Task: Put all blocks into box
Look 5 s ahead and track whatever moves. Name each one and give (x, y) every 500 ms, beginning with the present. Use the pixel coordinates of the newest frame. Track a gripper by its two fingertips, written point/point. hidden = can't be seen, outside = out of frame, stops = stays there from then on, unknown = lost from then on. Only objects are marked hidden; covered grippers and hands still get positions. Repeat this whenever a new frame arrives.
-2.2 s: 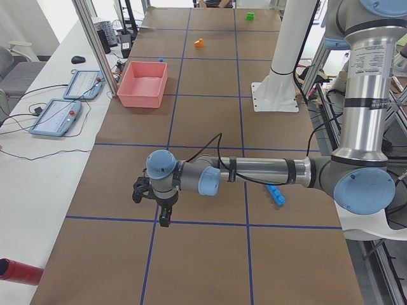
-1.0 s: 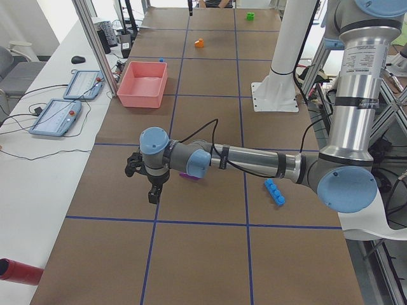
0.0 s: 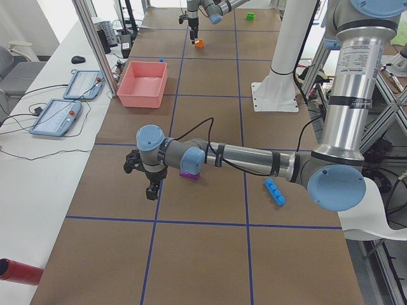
orange block: (199, 43) (199, 43) (198, 43) (185, 37) (171, 32) (158, 27) (151, 40) (144, 52) (144, 68) (148, 86) (148, 87)
purple block: (190, 174) (190, 174) (190, 174) (190, 174) (190, 174) (190, 174) (190, 174) (190, 174) (190, 169) (189, 160) (169, 128)
robot's left gripper: (155, 197)/(163, 179) (155, 197)/(163, 178) (155, 196)/(163, 177) (154, 191)/(160, 172) (164, 181)/(168, 163) (176, 180)/(181, 164) (182, 179)/(187, 164) (184, 179)/(188, 166) (186, 176)/(188, 171) (186, 164)/(188, 159) (162, 122)/(163, 117)
robot's right gripper: (195, 44)/(197, 39) (198, 44)/(201, 38) (198, 46)/(201, 41) (196, 42)/(197, 40) (181, 31)/(182, 29) (157, 30)/(159, 28) (146, 44)/(147, 41) (142, 57)/(143, 54) (141, 61)/(142, 57) (138, 56)/(141, 50) (146, 52)/(147, 44)

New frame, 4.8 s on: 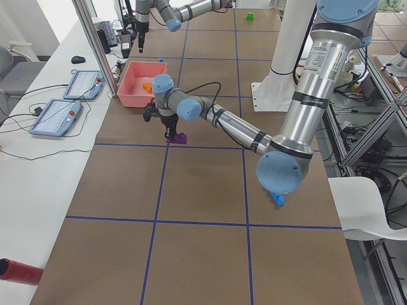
purple block: (177, 139) (155, 109) (132, 80) (129, 76) (130, 78) (132, 82) (135, 87) (138, 91) stops
small blue block: (161, 60) hidden hidden hidden hidden hidden hidden (153, 55) (150, 59) (146, 64) (142, 69)
robot's left gripper: (172, 139)/(173, 133) (145, 95)/(146, 90) (126, 78)/(126, 73) (119, 73)/(120, 68) (125, 79)/(126, 74) (131, 79)/(131, 74) (131, 74)/(133, 62) (136, 66)/(137, 55) (144, 87)/(149, 77) (168, 119)/(174, 107) (198, 144)/(204, 131)
robot's right gripper: (142, 53)/(143, 45) (152, 53)/(151, 46) (159, 59)/(157, 52) (162, 64)/(160, 56) (163, 64)/(161, 56) (163, 64)/(162, 57) (162, 63)/(161, 60) (155, 55)/(155, 52) (145, 52)/(146, 49) (143, 62)/(143, 60) (142, 66)/(142, 64)

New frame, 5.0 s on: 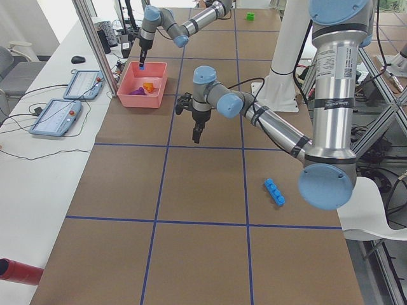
small blue block: (142, 68) (141, 74) (141, 78) stops
long blue block: (275, 192) (275, 192) (275, 192) (275, 192) (275, 192) (275, 192) (275, 192) (275, 192) (276, 189) (277, 185) (265, 170)
robot's left gripper: (196, 142)/(201, 128) (221, 168)/(228, 153) (247, 183)/(257, 169) (258, 187)/(268, 173) (267, 188)/(275, 175) (265, 194)/(274, 181) (266, 194)/(275, 182) (270, 194)/(278, 181) (273, 193)/(279, 182) (275, 185)/(276, 180) (277, 173)/(278, 168)
robot's right gripper: (142, 66)/(142, 64) (141, 66)/(142, 61) (141, 65)/(143, 57) (145, 64)/(147, 56) (146, 62)/(148, 55) (150, 54)/(153, 47) (158, 39)/(161, 32) (161, 35)/(164, 27) (170, 26)/(170, 18) (182, 17)/(181, 9) (197, 13)/(194, 5)

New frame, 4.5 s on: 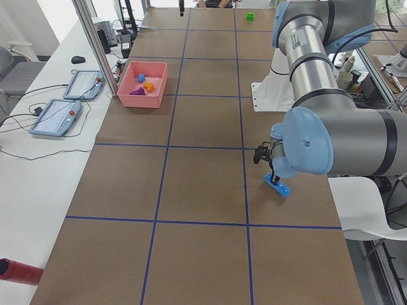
long blue block: (277, 185) (264, 169) (250, 153) (236, 136) (197, 106) (172, 86) (156, 73) (146, 66) (139, 64) (132, 62) (142, 79)
robot's left gripper: (275, 184)/(277, 179) (277, 172)/(278, 167) (271, 161)/(272, 156) (234, 136)/(234, 131) (194, 106)/(194, 101) (165, 82)/(165, 77) (156, 74)/(156, 69) (145, 68)/(145, 63) (137, 64)/(136, 59) (132, 64)/(132, 59) (135, 68)/(135, 64)
robot's right gripper: (183, 16)/(182, 8) (198, 13)/(196, 5) (211, 15)/(208, 8) (223, 14)/(220, 7) (234, 10)/(230, 4) (243, 13)/(241, 8) (248, 15)/(246, 10) (251, 16)/(250, 11) (252, 18)/(251, 13) (250, 18)/(250, 17) (246, 17)/(245, 16)

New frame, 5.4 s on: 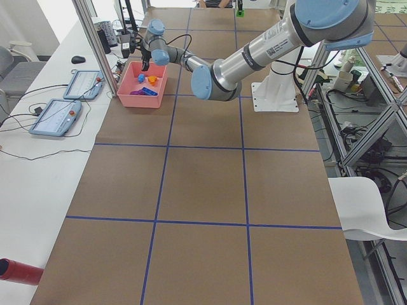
green block: (240, 13) hidden hidden (165, 9) (160, 34) (154, 60) (149, 82) stops
robot's left gripper: (143, 71)/(143, 60) (146, 71)/(147, 58) (145, 83)/(145, 68) (143, 99)/(143, 83) (149, 117)/(149, 100) (154, 135)/(156, 117) (153, 148)/(155, 131) (151, 161)/(153, 143) (148, 186)/(155, 168) (152, 215)/(165, 197) (158, 221)/(169, 201)
robot's right gripper: (241, 14)/(241, 13) (222, 2)/(222, 1) outside (166, 11)/(167, 9) (151, 43)/(152, 40) (147, 56)/(148, 54) (144, 54)/(146, 47) (149, 37)/(150, 30) (169, 24)/(167, 18) (187, 20)/(184, 14) (194, 19)/(192, 14)

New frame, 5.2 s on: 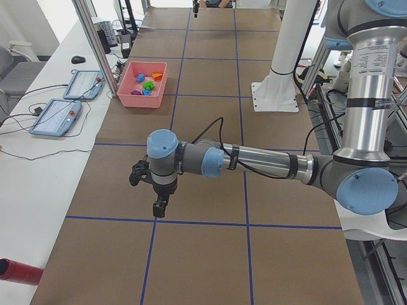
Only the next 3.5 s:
robot's right gripper: (197, 17)/(196, 13) (204, 13)/(203, 9) (206, 7)/(207, 3) (209, 4)/outside stops

